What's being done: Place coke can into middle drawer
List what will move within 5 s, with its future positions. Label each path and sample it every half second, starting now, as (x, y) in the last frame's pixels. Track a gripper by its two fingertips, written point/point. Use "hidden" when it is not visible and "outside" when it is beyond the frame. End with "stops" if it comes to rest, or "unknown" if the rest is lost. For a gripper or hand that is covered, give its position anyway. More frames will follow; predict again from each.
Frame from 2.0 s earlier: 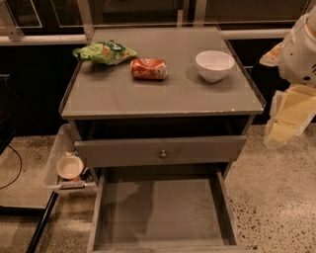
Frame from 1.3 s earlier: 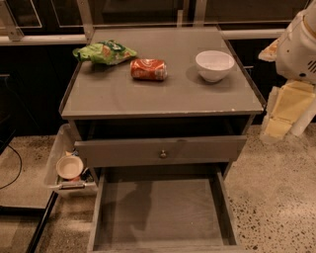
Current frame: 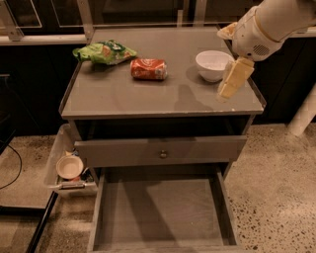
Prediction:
robot gripper: (221, 100)/(217, 34) (208, 96)/(209, 32) (194, 92)/(201, 31) (178, 87)/(188, 31) (166, 85)/(177, 36) (158, 85)/(166, 38) (154, 86)/(159, 41) (152, 88)/(158, 47) (150, 85)/(155, 51) (149, 81)/(153, 55) (149, 77)/(151, 59)

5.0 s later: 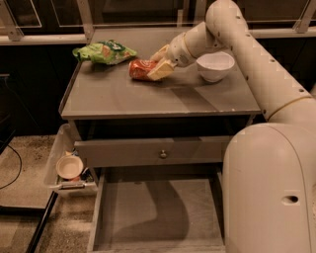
red coke can: (147, 70) (148, 68) (152, 71) (160, 73) (171, 76) (183, 89) (198, 134) (199, 143) (198, 157) (195, 171) (190, 178)
robot gripper: (149, 77)/(151, 59) (149, 74)/(151, 58) (153, 77)/(155, 60) (162, 80)/(164, 61) (174, 84)/(176, 62) (185, 101)/(189, 75) (199, 150)/(203, 123) (199, 157)/(203, 131) (198, 170)/(202, 146) (196, 182)/(198, 160) (191, 189)/(193, 168)

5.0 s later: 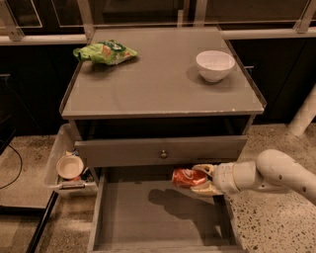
red coke can: (190, 178) (188, 181) (185, 186) (180, 192) (176, 199) (177, 202) (177, 202) (177, 203) (177, 206) (177, 210) (177, 212)
robot gripper: (191, 189)/(193, 168) (189, 191)/(190, 170) (185, 196)/(187, 176) (181, 202)/(183, 183) (177, 209)/(179, 190) (177, 211)/(179, 192) (177, 211)/(180, 194) (177, 212)/(180, 194) (177, 215)/(180, 196) (182, 228)/(185, 190) (192, 231)/(194, 183)

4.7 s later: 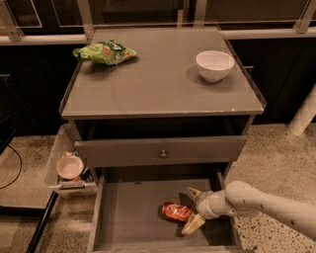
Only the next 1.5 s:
robot gripper: (184, 233)/(187, 189) (196, 230)/(197, 180) (209, 228)/(207, 171) (217, 226)/(213, 165)

